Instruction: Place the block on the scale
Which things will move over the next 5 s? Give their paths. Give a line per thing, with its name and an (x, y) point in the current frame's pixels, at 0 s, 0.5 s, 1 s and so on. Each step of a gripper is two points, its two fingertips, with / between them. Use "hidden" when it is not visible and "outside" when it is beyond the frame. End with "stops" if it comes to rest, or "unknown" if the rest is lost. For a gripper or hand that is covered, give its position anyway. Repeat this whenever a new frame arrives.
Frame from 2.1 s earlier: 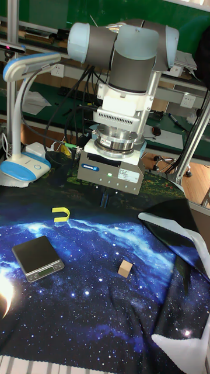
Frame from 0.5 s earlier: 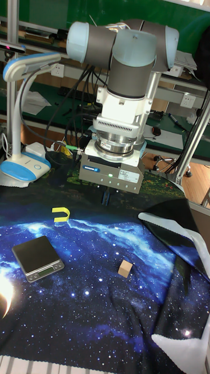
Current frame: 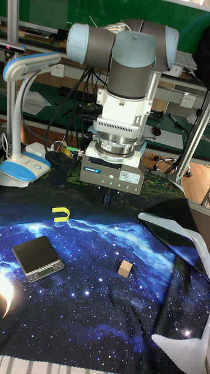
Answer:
two-finger robot gripper: (104, 206)/(107, 207) (107, 206)/(111, 207) (108, 206)/(112, 207) (105, 206)/(108, 207) (101, 206)/(104, 207) (99, 206)/(102, 207) (100, 207)/(103, 208) (106, 227)/(110, 228) (116, 260)/(121, 261) (125, 288)/(131, 289) (132, 293)/(137, 295)

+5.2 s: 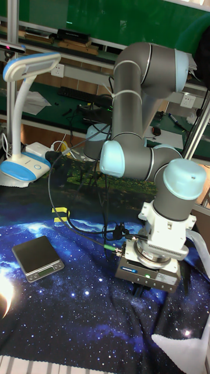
two-finger robot gripper: (134, 296)/(139, 297) (129, 290)/(134, 291) (124, 283)/(129, 285) (119, 277)/(123, 279) (120, 275)/(124, 277) (120, 271)/(125, 273) (120, 264)/(125, 265) (120, 263)/(129, 265) (119, 263)/(133, 267) (118, 264)/(137, 269) (117, 267)/(134, 272)

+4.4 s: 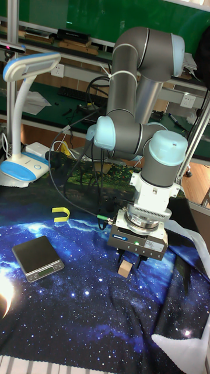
two-finger robot gripper: (118, 263)/(137, 268) (118, 266)/(135, 271) (117, 269)/(133, 274) (116, 270)/(133, 275) (116, 271)/(133, 276) (116, 271)/(133, 276) (118, 269)/(134, 274) (119, 267)/(135, 272) (119, 266)/(134, 271) (120, 266)/(133, 270) (119, 266)/(132, 270)

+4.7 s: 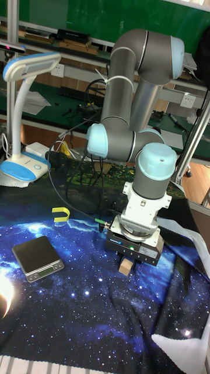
small wooden block: (126, 267) (125, 267) (124, 267) (124, 268) (126, 265) (129, 262) (133, 254) (131, 248) (110, 244) (92, 241) (83, 240)
two-finger robot gripper: (120, 266)/(133, 270) (119, 266)/(132, 270) (118, 266)/(131, 271) (117, 266)/(130, 271) (120, 263)/(133, 268) (123, 260)/(136, 265) (127, 252)/(141, 257) (125, 245)/(140, 250) (104, 242)/(118, 245) (85, 239)/(100, 241) (76, 237)/(91, 239)

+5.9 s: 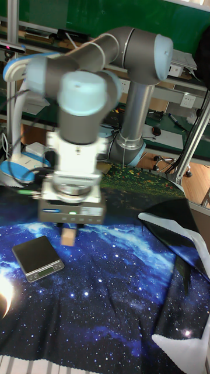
small wooden block: (68, 237) (55, 243) (42, 249) (35, 253) (37, 253) stops
two-finger robot gripper: (60, 234)/(76, 236) (47, 241)/(63, 242) (35, 248)/(49, 249) (28, 252)/(42, 253) (30, 252)/(44, 253) (31, 252)/(45, 253) (30, 252)/(44, 253) stops

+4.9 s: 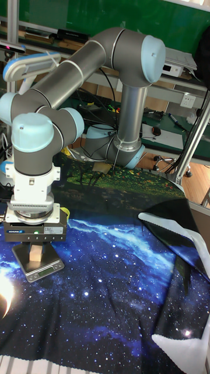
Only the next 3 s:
two-finger robot gripper: (29, 252)/(43, 253) (29, 252)/(45, 253) (28, 251)/(50, 251) (25, 247)/(55, 246) (23, 240)/(56, 241) (27, 231)/(55, 234) (36, 222)/(52, 225)

